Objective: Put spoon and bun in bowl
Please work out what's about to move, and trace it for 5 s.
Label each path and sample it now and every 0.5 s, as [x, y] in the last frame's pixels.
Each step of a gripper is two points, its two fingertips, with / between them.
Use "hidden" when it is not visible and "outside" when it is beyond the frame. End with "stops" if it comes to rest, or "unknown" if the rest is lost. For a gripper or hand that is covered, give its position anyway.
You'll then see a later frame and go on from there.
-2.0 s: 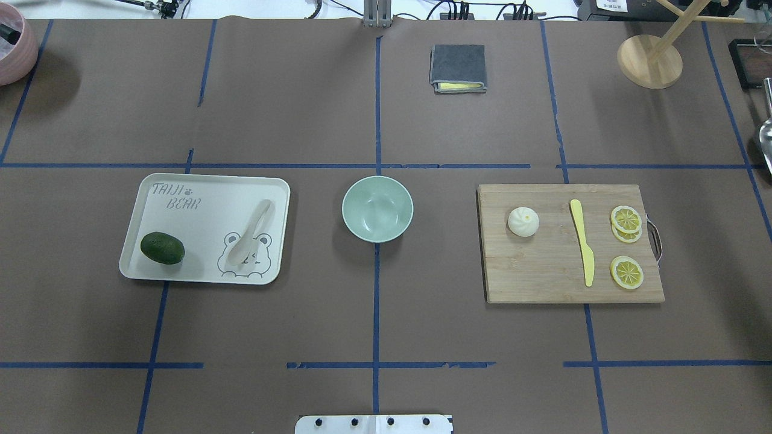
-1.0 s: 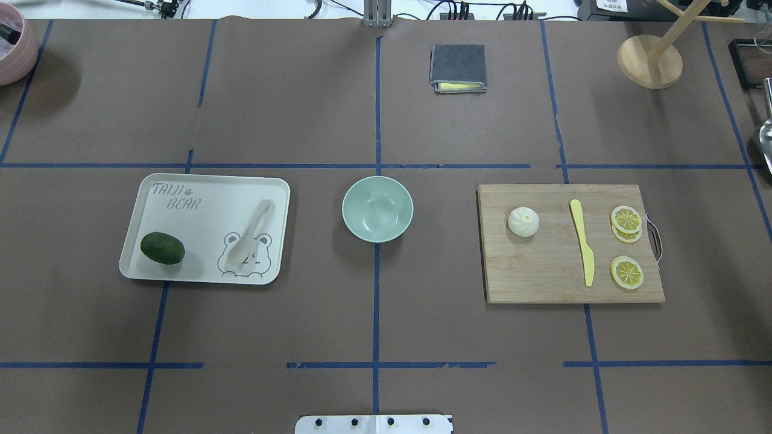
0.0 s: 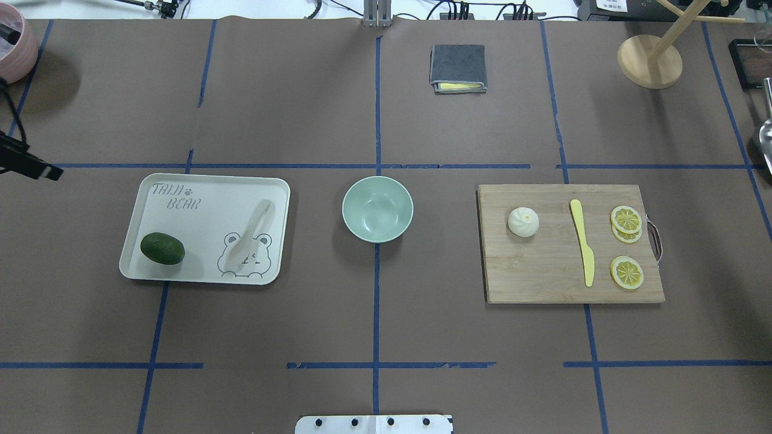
white ceramic spoon: [247, 236] [247, 236] [247, 236] [247, 236] [250, 239] [247, 236] [301, 218] [355, 199] [382, 199] [390, 206] [390, 206]
robot's left gripper: [30, 151]/[61, 175] [177, 171]/[209, 192] [223, 197]/[257, 214] [233, 206]/[264, 223] [242, 215]/[267, 229] [254, 223]/[257, 224] [295, 204]/[298, 206] [363, 180]/[365, 181] [387, 184]/[391, 186] [352, 182]/[381, 194] [272, 141]/[301, 156]
robot's right gripper: outside outside outside outside outside outside outside outside outside [731, 181]/outside [619, 181]/[663, 185]

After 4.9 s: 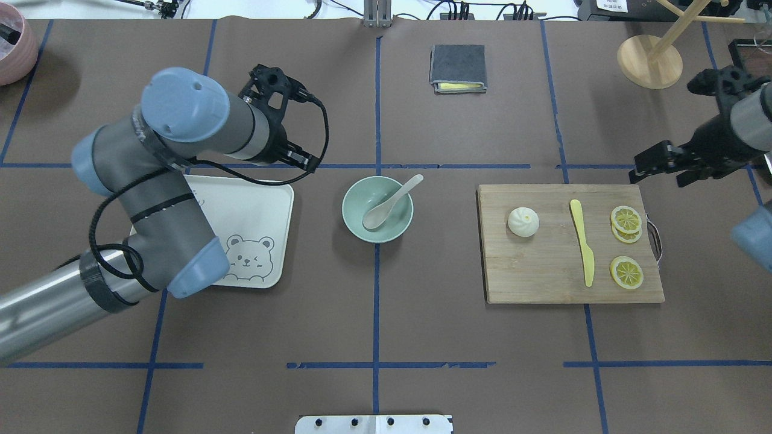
white steamed bun: [522, 222] [522, 222] [522, 222] [522, 222] [521, 222] [503, 217] [443, 193] [385, 179] [375, 190] [371, 197] [368, 204]
robot's left gripper: [282, 148]/[312, 163] [181, 108]/[210, 129] [160, 107]/[191, 130] [160, 107]/[191, 129] [160, 107]/[191, 129] [159, 106]/[191, 129] [136, 109]/[169, 132] [132, 108]/[166, 133] [131, 108]/[165, 133] [129, 109]/[164, 134] [83, 91]/[117, 119]
robot's right gripper: [632, 180]/[676, 182] [526, 208]/[571, 213] [505, 213]/[548, 218] [508, 215]/[545, 219] [513, 216]/[535, 219] [511, 217]/[517, 218] [439, 181]/[444, 183] [385, 172]/[389, 174] [373, 185]/[386, 190] [393, 181]/[435, 199] [531, 174]/[575, 186]

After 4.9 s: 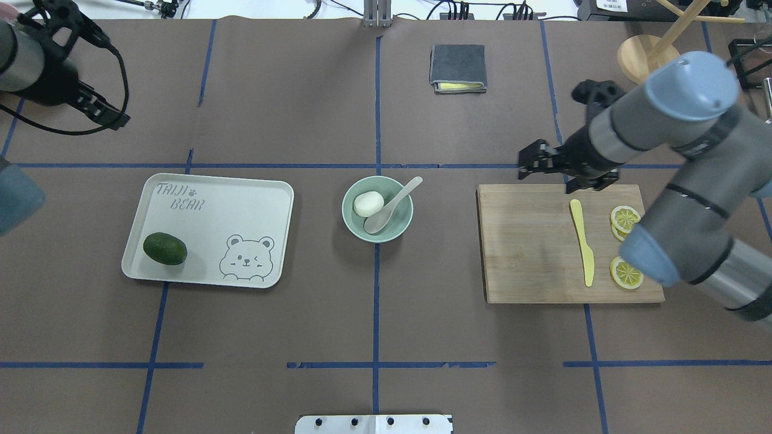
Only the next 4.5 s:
robot's left gripper: [92, 95]/[126, 122] outside/[20, 103] outside outside outside outside outside outside stops
robot's right gripper: [514, 176]/[556, 189] [670, 156]/[715, 158] outside outside outside outside outside outside outside outside

